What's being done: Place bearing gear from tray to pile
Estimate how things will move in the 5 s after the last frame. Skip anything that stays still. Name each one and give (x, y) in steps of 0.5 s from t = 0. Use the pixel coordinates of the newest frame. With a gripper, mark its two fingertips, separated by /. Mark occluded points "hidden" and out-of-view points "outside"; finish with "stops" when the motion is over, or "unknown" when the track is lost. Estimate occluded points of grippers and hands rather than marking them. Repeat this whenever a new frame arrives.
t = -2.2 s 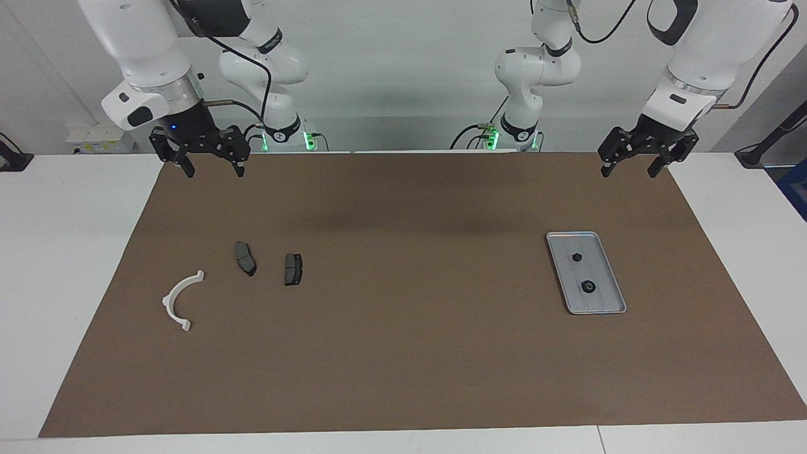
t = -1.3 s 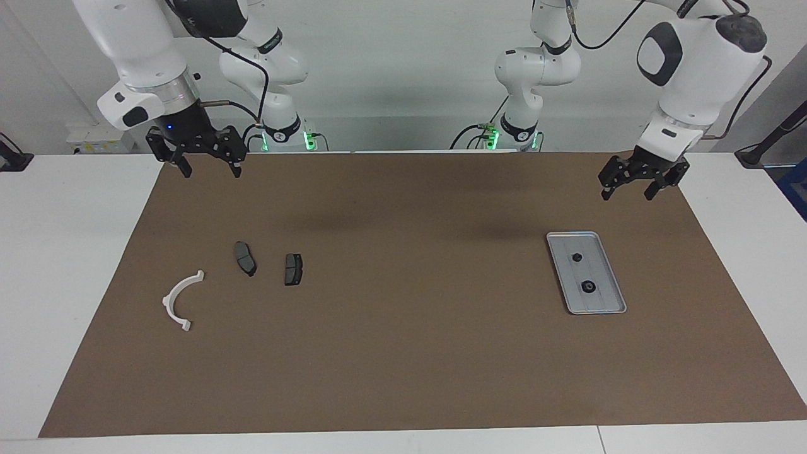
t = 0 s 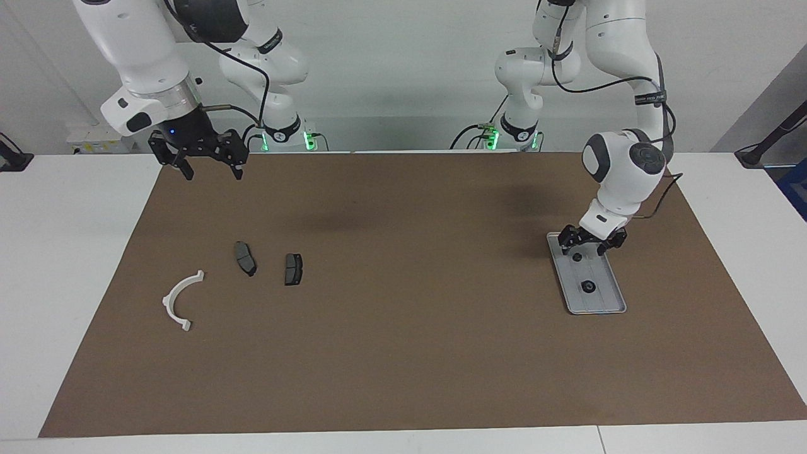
small black bearing gear: (576, 257) (576, 257) (576, 257) (535, 258) (483, 260) (434, 261) stops
robot's left gripper: (567, 254)/(599, 254) (566, 255)/(592, 256) (570, 259)/(578, 259) (567, 243)/(576, 242) (447, 238)/(455, 236) (430, 264)/(437, 262) (429, 266)/(437, 263) (477, 241)/(512, 232) (622, 237)/(660, 233) (596, 290)/(628, 287) (572, 286)/(601, 284)
robot's right gripper: (192, 177)/(238, 177) (210, 218)/(251, 218) (220, 248)/(259, 249) (221, 252)/(260, 253) (219, 252)/(258, 254) (215, 252)/(254, 254) (231, 251)/(270, 252) (262, 254)/(300, 254) (329, 253)/(364, 257) (382, 243)/(414, 252) (412, 252)/(444, 264)

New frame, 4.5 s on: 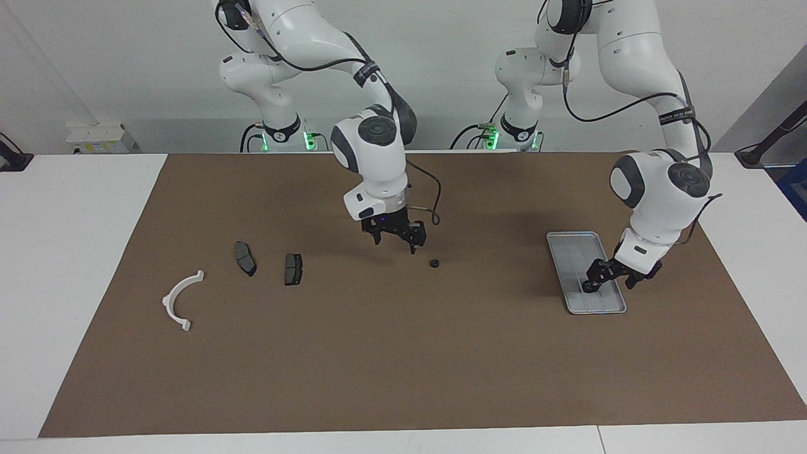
small black bearing gear: (434, 264) (434, 264) (434, 264) (434, 264) (434, 264) (431, 266) (394, 270) (302, 282) (244, 305) (242, 319) (245, 324)
larger black bearing gear: (588, 286) (588, 286) (588, 286) (588, 286) (588, 286) (588, 286) (597, 279) (564, 255) (453, 238) (419, 244) (422, 256)
robot's left gripper: (597, 289)/(629, 286) (573, 286)/(603, 284) (568, 283)/(597, 281) (572, 285)/(602, 282) (574, 288)/(603, 285) (576, 290)/(600, 287) (584, 288)/(597, 287) (602, 252)/(615, 251) (431, 235)/(443, 231) (414, 261)/(425, 256) (417, 262)/(428, 258)
robot's right gripper: (379, 244)/(412, 252) (411, 251)/(443, 263) (417, 255)/(449, 267) (419, 259)/(450, 270) (426, 264)/(443, 270) (428, 267)/(436, 270) (400, 272)/(408, 275) (284, 280)/(295, 280) (236, 309)/(246, 307) (240, 330)/(250, 328) (238, 330)/(251, 328)

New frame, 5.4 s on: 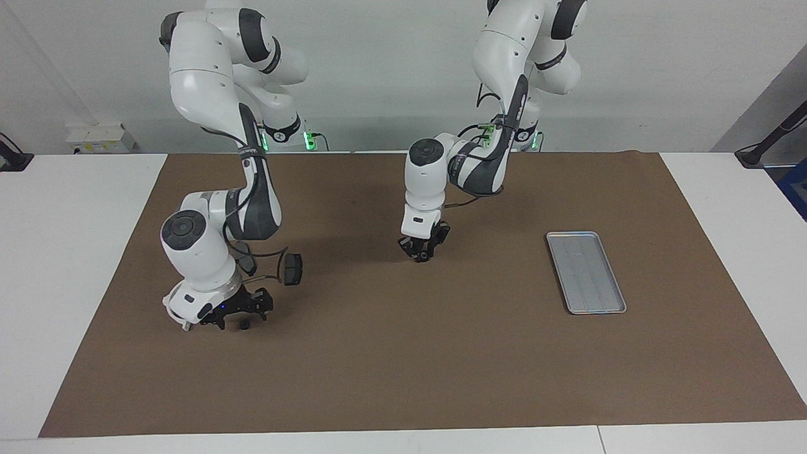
larger black bearing gear: (422, 256) (422, 256) (422, 256) (422, 256) (422, 256) (423, 256) (409, 259) (337, 273) (292, 303) (281, 323) (284, 328)
robot's left gripper: (417, 262)/(429, 257) (447, 245)/(480, 231) (658, 184)/(690, 170) (651, 171)/(690, 163) (617, 174)/(657, 168) (596, 177)/(638, 172) (587, 176)/(629, 172) (577, 180)/(620, 177) (583, 184)/(625, 180) stops
robot's right gripper: (224, 327)/(262, 319) (249, 287)/(290, 282) (343, 241)/(379, 251) (402, 232)/(432, 245) (412, 248)/(440, 261) (414, 254)/(434, 264) (416, 258)/(428, 263) (330, 274)/(345, 277) (263, 313)/(278, 312) (274, 326)/(288, 325) (276, 331)/(291, 330)

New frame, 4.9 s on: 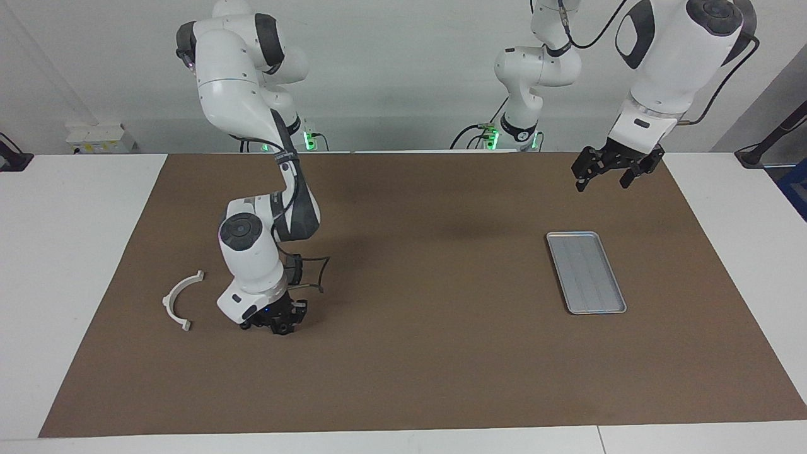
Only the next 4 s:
robot's right gripper: (276, 331)/(291, 330) (265, 330)/(300, 326) (246, 325)/(286, 322) (221, 302)/(263, 302) (192, 181)/(238, 183) (195, 144)/(241, 146) stops

